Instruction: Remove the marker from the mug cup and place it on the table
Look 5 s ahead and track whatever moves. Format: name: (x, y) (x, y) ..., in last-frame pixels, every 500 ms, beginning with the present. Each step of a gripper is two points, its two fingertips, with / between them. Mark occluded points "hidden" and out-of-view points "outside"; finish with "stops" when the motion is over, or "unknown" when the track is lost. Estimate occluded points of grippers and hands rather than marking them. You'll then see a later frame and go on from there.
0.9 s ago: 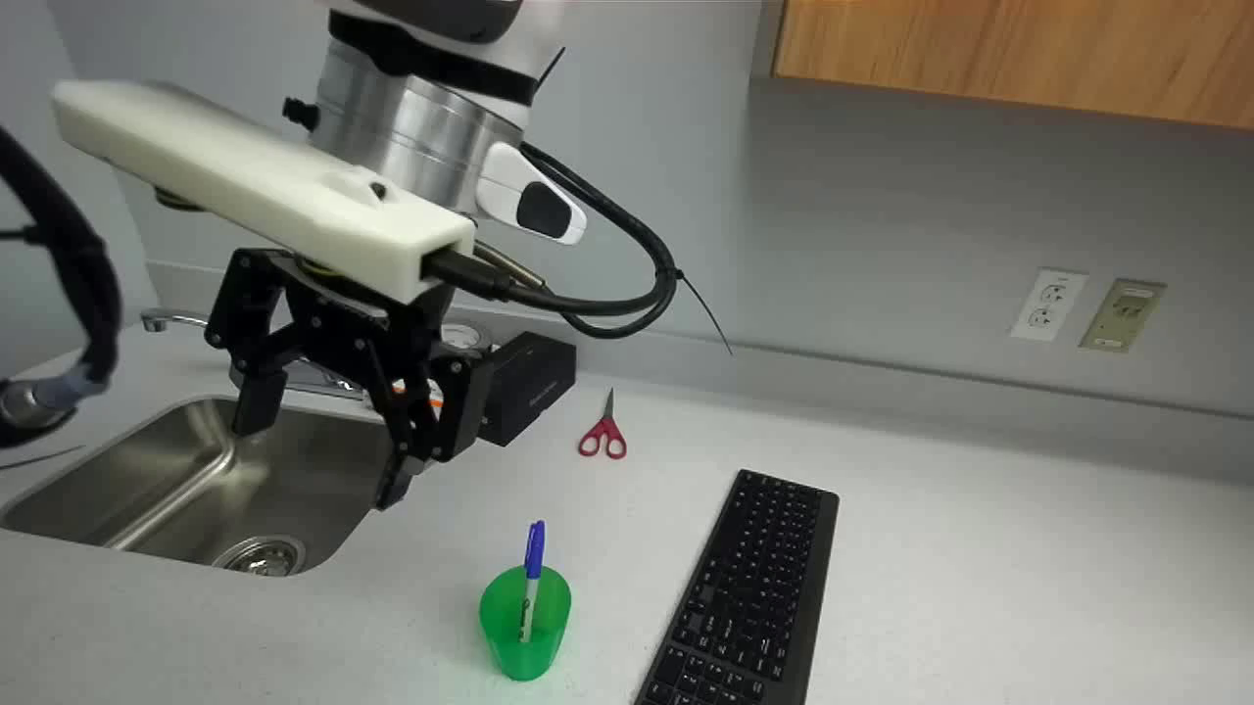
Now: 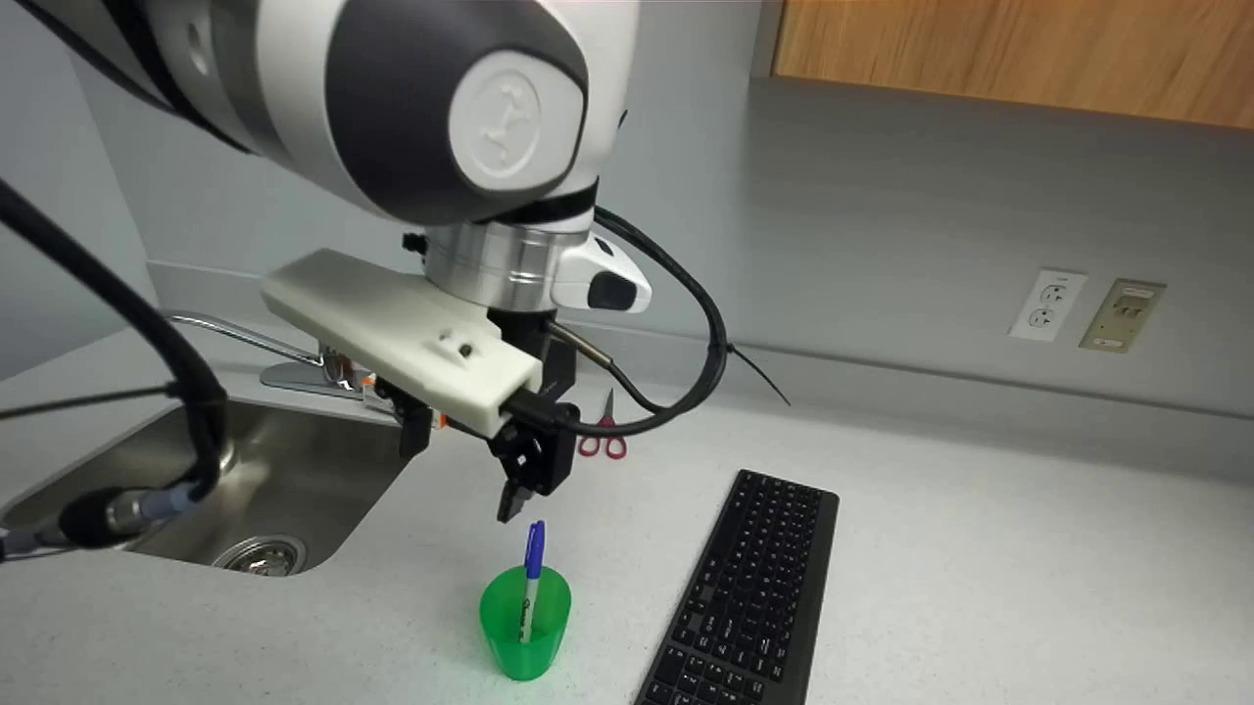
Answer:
blue-capped marker: (531, 582) (531, 582) (531, 582) (531, 582) (531, 582) (531, 582) (531, 572) (512, 505) (433, 488) (404, 510) (436, 540)
green plastic cup: (525, 623) (525, 623) (525, 623) (525, 623) (525, 623) (525, 623) (502, 608) stops
gripper: (508, 513)/(418, 457) (530, 552)/(448, 494) (537, 552)/(458, 495) (550, 559)/(482, 509) (566, 567)/(501, 522) (566, 564)/(526, 537) (555, 544)/(544, 537) (562, 465)/(551, 456) (468, 415)/(458, 405) (438, 487)/(429, 479) (481, 515)/(472, 507)

